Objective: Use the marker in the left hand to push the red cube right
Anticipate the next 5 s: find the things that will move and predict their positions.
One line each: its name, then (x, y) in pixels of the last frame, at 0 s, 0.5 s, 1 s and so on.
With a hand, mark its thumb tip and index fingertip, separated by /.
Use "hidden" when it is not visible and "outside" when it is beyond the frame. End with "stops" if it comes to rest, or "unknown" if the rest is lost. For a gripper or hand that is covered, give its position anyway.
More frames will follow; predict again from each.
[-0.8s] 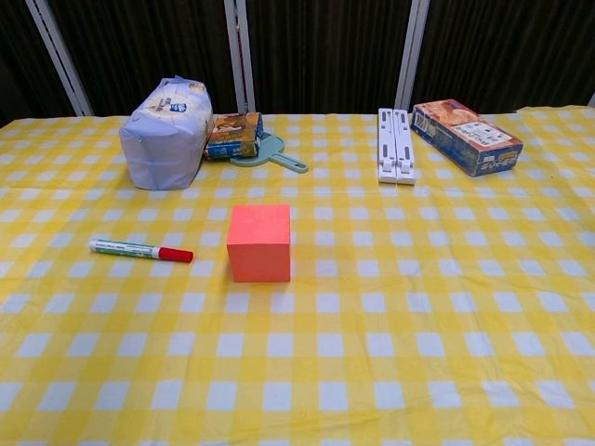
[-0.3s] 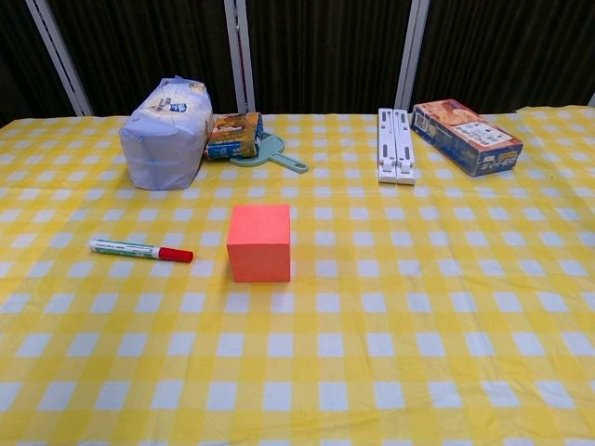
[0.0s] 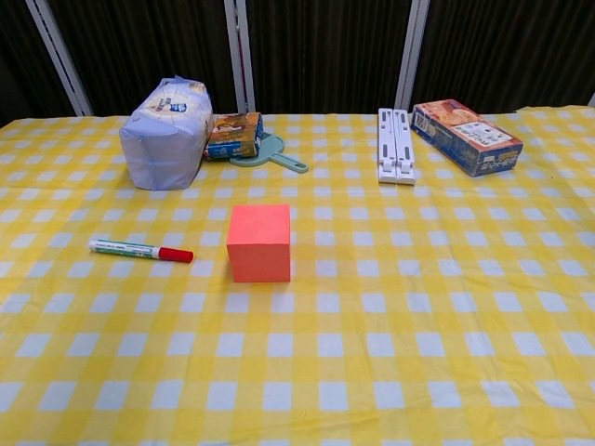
marker with red cap: (141, 251) (141, 251) (141, 251) (142, 250) (144, 245) (147, 246) (176, 250) (221, 254) (245, 255) (255, 252) (299, 256)
red cube: (259, 243) (259, 243) (259, 243) (259, 243) (259, 243) (259, 243) (259, 243) (306, 246) (334, 248) (345, 248) (383, 247)
left robot hand: outside (3, 231)/(23, 189) (67, 247)/(82, 213) (121, 259)/(130, 236) (127, 254)/(132, 240) (130, 257)/(133, 241) (159, 262)/(162, 246) (202, 265)/(205, 249) (225, 266)/(229, 249) (234, 264)/(238, 246) (277, 267)/(281, 249)

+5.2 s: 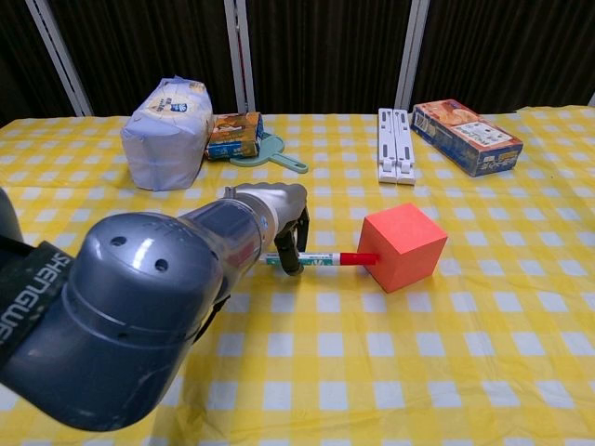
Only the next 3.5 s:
marker with red cap: (318, 259) (291, 251) (303, 246) (345, 245) (359, 244) (295, 226) (150, 200) (92, 221)
red cube: (402, 247) (402, 247) (402, 247) (437, 246) (452, 247) stops
left robot hand: (297, 270)/(301, 251) (272, 263)/(277, 244) (283, 258)/(287, 240) (323, 257)/(328, 239) (337, 256)/(341, 237) (278, 238)/(281, 219) (131, 212)/(136, 193) (61, 223)/(70, 205)

